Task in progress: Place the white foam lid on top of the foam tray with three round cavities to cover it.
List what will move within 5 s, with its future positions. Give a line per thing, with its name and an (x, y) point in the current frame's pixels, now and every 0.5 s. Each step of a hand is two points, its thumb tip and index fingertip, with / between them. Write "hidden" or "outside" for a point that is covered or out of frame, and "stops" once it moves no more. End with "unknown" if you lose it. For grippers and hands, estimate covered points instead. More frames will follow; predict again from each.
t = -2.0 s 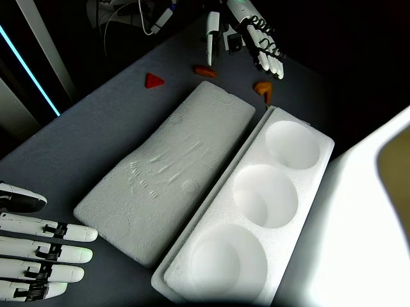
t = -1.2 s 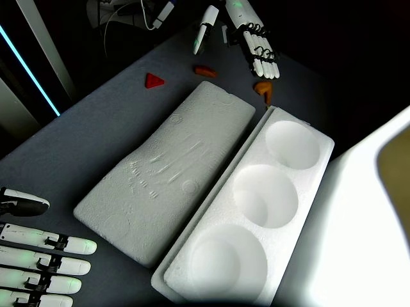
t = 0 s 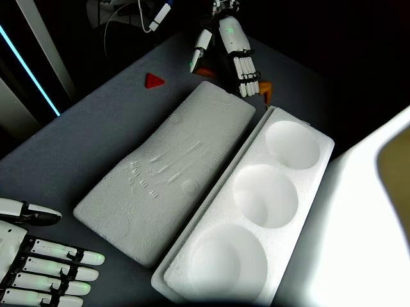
white foam lid: (168, 172) (168, 172) (168, 172) (166, 175) (165, 169) (162, 161) (169, 165) (191, 174) (221, 184) (247, 194) (258, 202)
left robot hand: (61, 216)/(104, 259) (69, 212)/(108, 263) (76, 209)/(114, 265) (79, 210)/(123, 261) (74, 200)/(119, 255) (57, 187)/(109, 248) (55, 191)/(109, 268) (75, 205)/(125, 287) (106, 223)/(148, 299) (136, 237)/(171, 306) (154, 242)/(188, 306)
right robot hand: (191, 72)/(244, 96) (190, 77)/(242, 100) (187, 80)/(241, 101) (186, 82)/(239, 103) (191, 79)/(245, 97) (194, 66)/(252, 79) (208, 56)/(272, 61) (225, 59)/(294, 58) (241, 69)/(314, 62) (255, 80)/(329, 71) (261, 91)/(333, 83)

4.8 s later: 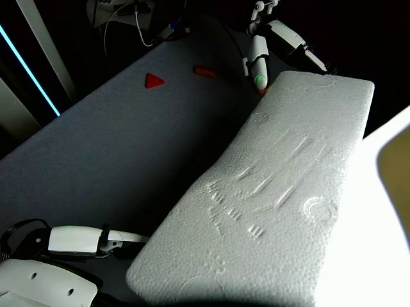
left robot hand: (154, 242)/(186, 306) (154, 243)/(191, 306) (157, 258)/(195, 306) (160, 255)/(199, 306) (161, 250)/(200, 306) (158, 256)/(197, 306) (157, 250)/(194, 306) (137, 252)/(178, 306) (119, 267)/(154, 306) (97, 262)/(131, 306) (82, 223)/(126, 256)
right robot hand: (261, 89)/(334, 80) (263, 95)/(331, 88) (263, 101)/(330, 97) (260, 103)/(327, 100) (259, 103)/(327, 100) (259, 103)/(327, 100) (259, 103)/(326, 100) (248, 107)/(305, 102) (248, 100)/(302, 95) (250, 86)/(312, 88) (225, 71)/(293, 79)

